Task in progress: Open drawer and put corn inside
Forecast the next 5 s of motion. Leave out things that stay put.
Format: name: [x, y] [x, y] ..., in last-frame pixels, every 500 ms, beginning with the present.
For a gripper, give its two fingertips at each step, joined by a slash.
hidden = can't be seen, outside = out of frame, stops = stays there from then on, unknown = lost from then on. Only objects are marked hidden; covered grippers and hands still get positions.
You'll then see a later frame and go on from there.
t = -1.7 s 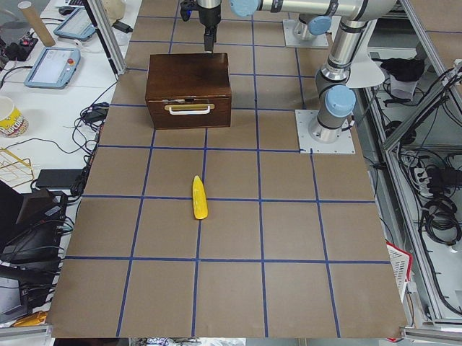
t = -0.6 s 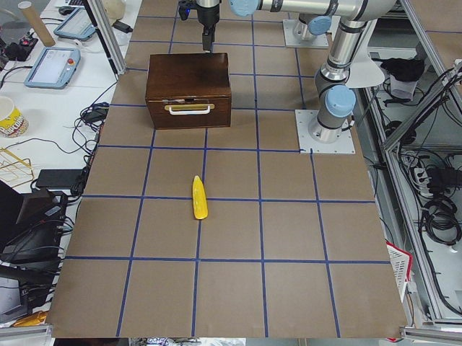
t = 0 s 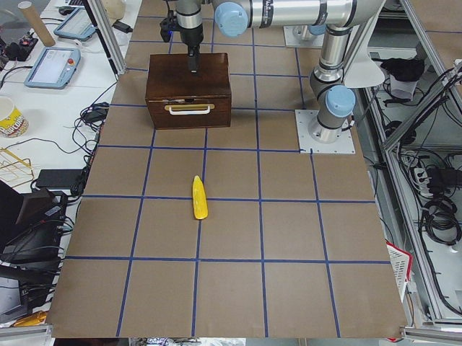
robot's left gripper: [196, 75]/[198, 59] [186, 98]/[187, 79] [190, 117]/[189, 97] [192, 123]/[190, 103] [193, 124]/[190, 104] [193, 125]/[190, 105] [193, 127]/[190, 107] [195, 127]/[192, 108] stops

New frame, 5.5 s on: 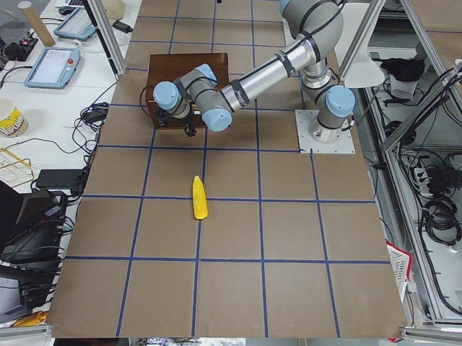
wooden drawer with white handle: [189, 113] [189, 114] [189, 116] [189, 117] [189, 119] [189, 121] [189, 123] stops
robot's left gripper: [195, 132]/[193, 112] [193, 134]/[191, 114] [192, 138]/[190, 119] [192, 142]/[190, 122] [192, 145]/[190, 126] [194, 152]/[192, 132] [195, 157]/[193, 137] [195, 158]/[193, 138] [195, 158]/[193, 138] [194, 161]/[193, 141] [194, 163]/[193, 143]

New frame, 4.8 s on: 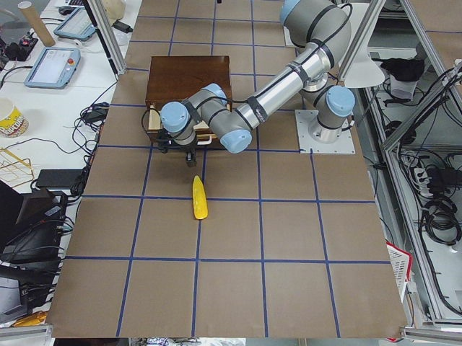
robot's left gripper: [194, 163]/[193, 142] [195, 164]/[194, 144] [194, 169]/[194, 149] [196, 179]/[200, 158] [196, 183]/[201, 163] [194, 193]/[201, 173] [195, 204]/[209, 187] [192, 201]/[211, 189] [187, 200]/[207, 193] [188, 202]/[208, 195] [189, 203]/[210, 196]

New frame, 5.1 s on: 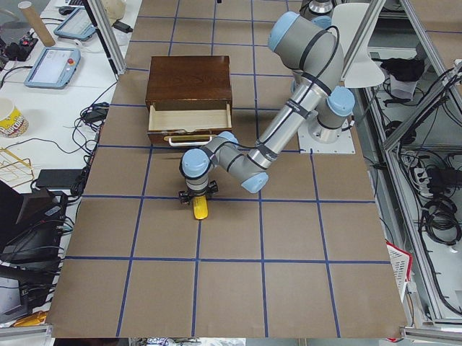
yellow corn cob: [199, 198] [198, 197] [197, 196] [192, 180] [187, 165] [184, 142] [182, 121] [185, 115] [187, 110] [189, 112] [191, 114]
robot's left gripper: [189, 203]/[209, 196] [193, 203]/[203, 200] [192, 201]/[201, 198] [188, 191]/[195, 189] [184, 170]/[190, 166] [181, 144]/[185, 140] [182, 123]/[185, 118] [184, 116]/[185, 111] [190, 114]/[189, 110] [194, 117]/[193, 112] [195, 119]/[195, 115]

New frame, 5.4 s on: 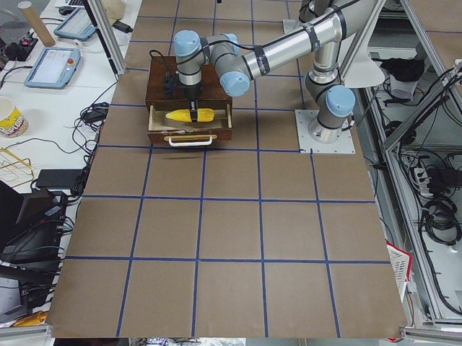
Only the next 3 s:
yellow corn cob: [192, 115] [193, 122] [193, 125] stops
robot's left gripper: [194, 121]/[194, 113] [194, 120]/[193, 104] [197, 108]/[196, 92] [203, 77]/[203, 62] [210, 55]/[211, 41] [214, 49]/[216, 35] [218, 49]/[221, 35]

